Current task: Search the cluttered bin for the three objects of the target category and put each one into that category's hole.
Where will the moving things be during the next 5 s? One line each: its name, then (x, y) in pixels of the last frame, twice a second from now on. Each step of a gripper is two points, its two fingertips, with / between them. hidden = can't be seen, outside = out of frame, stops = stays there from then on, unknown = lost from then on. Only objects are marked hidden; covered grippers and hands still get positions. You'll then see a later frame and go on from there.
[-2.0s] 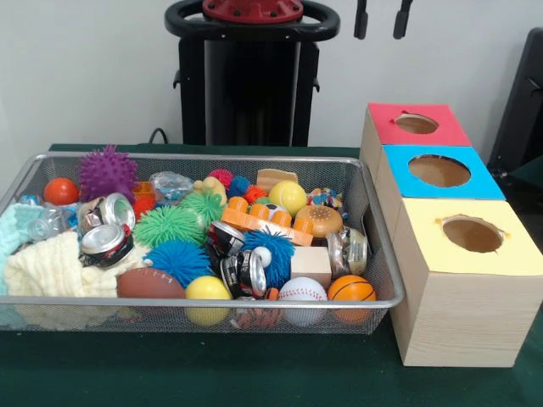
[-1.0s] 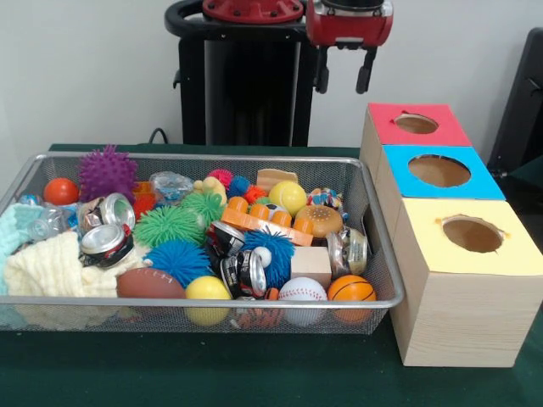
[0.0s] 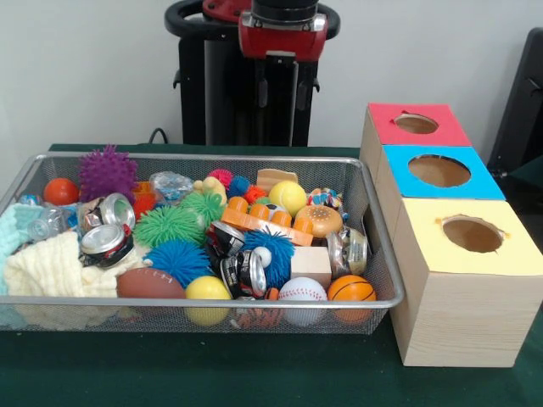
gripper: (292, 104)/(261, 103) (261, 118)/(231, 116) (229, 123)/(200, 122) (200, 133)/(170, 131) (194, 148)/(164, 146) (190, 154)/(161, 153) (182, 162)/(153, 162) (190, 173)/(161, 174) (188, 181)/(160, 183) stops

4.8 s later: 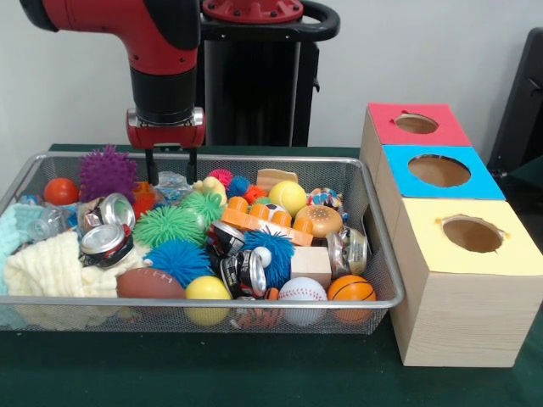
gripper: (184, 181)/(157, 183) (181, 181)/(153, 183) (151, 175)/(123, 176) (156, 170)/(129, 172) (187, 170)/(161, 173) (190, 171)/(166, 175) (208, 170)/(183, 175) (230, 172)/(205, 178) (230, 172)/(205, 176) (217, 169)/(192, 172) (203, 167)/(177, 169)

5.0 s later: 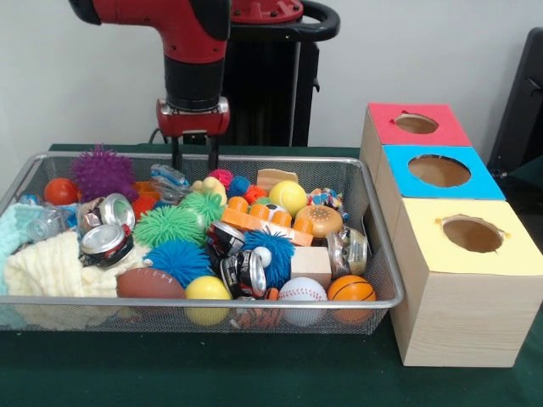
gripper: (203, 167)/(177, 169) (194, 163)/(169, 165) (192, 159)/(166, 160) (191, 155)/(165, 156) (191, 151)/(165, 153) (198, 165)/(171, 169) (198, 171)/(173, 181) (197, 168)/(175, 181) (206, 170)/(184, 183) (220, 175)/(199, 189) (223, 174)/(201, 187)

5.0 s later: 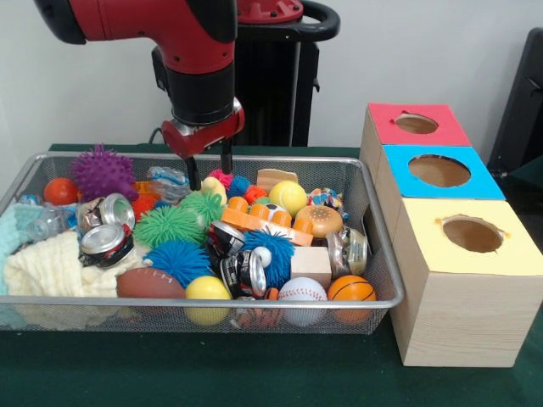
gripper: (223, 174)/(201, 187) (218, 173)/(196, 186) (194, 174)/(169, 186) (162, 174)/(136, 185) (165, 183)/(140, 194) (200, 179)/(177, 192) (215, 174)/(193, 187) (213, 174)/(192, 188) (208, 175)/(187, 188) (199, 177)/(178, 189) (192, 181)/(170, 192)

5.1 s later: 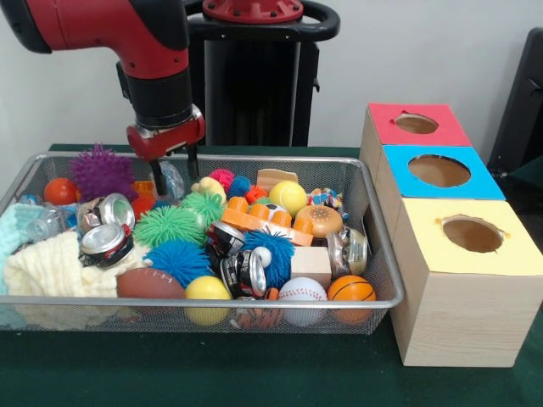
crushed clear plastic bottle: (167, 181) (166, 181) (161, 181) (162, 179) (160, 178) (158, 176) (163, 178) (177, 178) (206, 172) (258, 158) (298, 144)
gripper: (192, 181)/(170, 192) (184, 183)/(162, 194) (171, 182)/(149, 192) (173, 181)/(151, 190) (169, 177)/(147, 185) (161, 173)/(143, 178) (160, 170)/(144, 174) (167, 169)/(156, 171) (189, 164)/(178, 166) (232, 149)/(221, 150) (299, 130)/(287, 131)

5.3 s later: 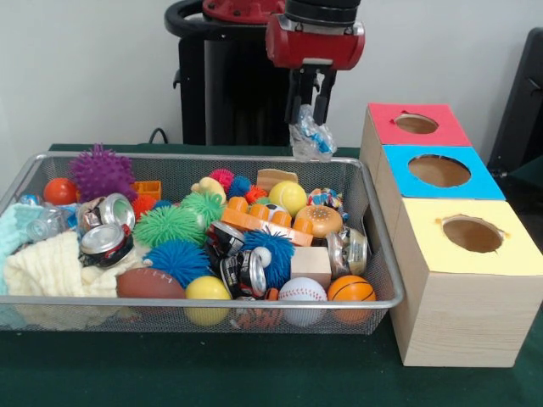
crushed clear plastic bottle: (312, 137) (323, 120) (337, 99) (384, 98) (400, 114) (405, 128) (437, 132) (460, 131) stops
gripper: (306, 121)/(295, 121) (298, 106)/(286, 106) (328, 85)/(316, 85) (380, 80)/(368, 80) (396, 94)/(384, 93) (399, 110)/(387, 109) (432, 114)/(421, 112) (455, 113)/(443, 111) stops

